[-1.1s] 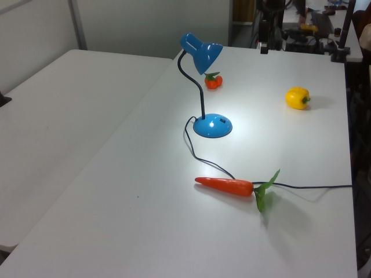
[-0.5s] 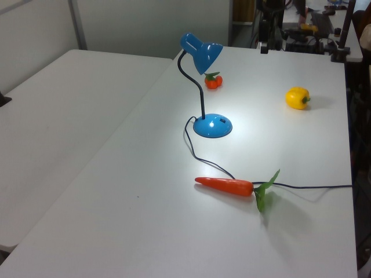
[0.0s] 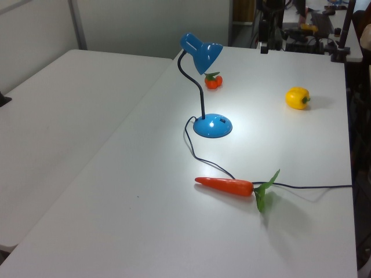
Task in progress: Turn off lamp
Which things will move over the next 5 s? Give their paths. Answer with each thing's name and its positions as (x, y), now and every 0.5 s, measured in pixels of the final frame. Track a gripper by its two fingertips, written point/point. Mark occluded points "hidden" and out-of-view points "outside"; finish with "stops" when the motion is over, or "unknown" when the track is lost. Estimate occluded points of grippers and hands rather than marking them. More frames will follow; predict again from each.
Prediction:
robot gripper: (263, 53)/(266, 53) (263, 53)/(266, 53) (264, 53)/(267, 53) (266, 52)/(269, 52) (267, 63)/(271, 63) (262, 87)/(265, 87) (251, 102)/(254, 103) (236, 112)/(239, 113) (227, 116)/(230, 117) (224, 119)/(227, 120) (223, 121)/(226, 122)

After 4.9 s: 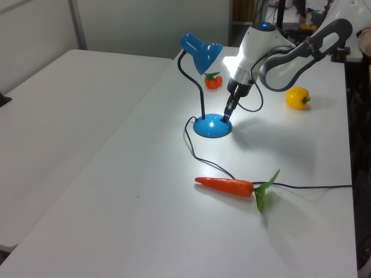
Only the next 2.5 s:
robot gripper: (223, 121)/(226, 122) (226, 122)/(229, 123) (235, 123)/(238, 124) (246, 120)/(249, 121) (257, 86)/(261, 86) (259, 57)/(263, 57)

